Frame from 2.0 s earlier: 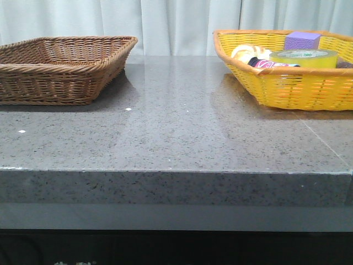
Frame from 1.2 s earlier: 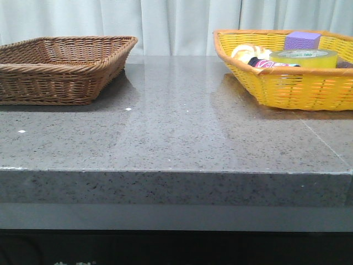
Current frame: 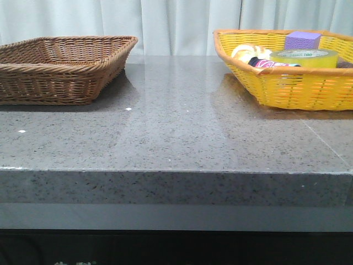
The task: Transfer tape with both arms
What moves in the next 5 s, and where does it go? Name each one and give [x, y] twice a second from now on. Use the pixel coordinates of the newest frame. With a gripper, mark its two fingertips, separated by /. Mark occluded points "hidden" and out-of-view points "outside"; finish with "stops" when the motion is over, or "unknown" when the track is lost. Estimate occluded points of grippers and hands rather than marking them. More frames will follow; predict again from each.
yellow tape roll: [304, 64] [304, 64] [304, 64] [304, 64] [304, 64] [303, 61] [304, 25] [243, 1] [175, 44] [164, 84] [168, 96]
robot's right gripper: outside outside outside outside [315, 37]/[346, 41] [311, 64]/[328, 66] [326, 31]/[338, 32] outside [185, 41]/[197, 41] [182, 82]/[194, 79] [179, 8]/[204, 8]

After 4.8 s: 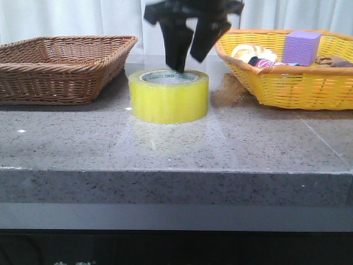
yellow tape roll: [168, 96] [168, 96] [168, 96] [168, 96] [168, 96] [168, 96] [166, 94] [167, 60] [130, 18] [83, 23] [58, 50]
robot's left gripper: outside outside outside outside [138, 18]/[148, 30] [165, 80]/[172, 94] [168, 106]/[173, 116] [177, 78]/[181, 82] [153, 8]/[160, 11] [76, 17]/[85, 19] [76, 62]/[89, 64]
robot's right gripper: [176, 63]/[197, 59] outside outside outside stops

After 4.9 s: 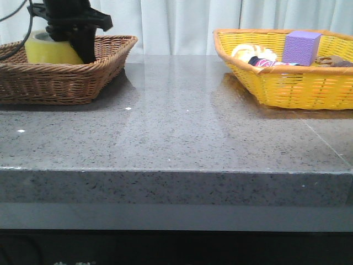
yellow tape roll: [57, 48] [60, 54] [63, 60] stops
robot's left gripper: [76, 58]/[85, 60] [68, 33]/[88, 36] outside outside outside stops

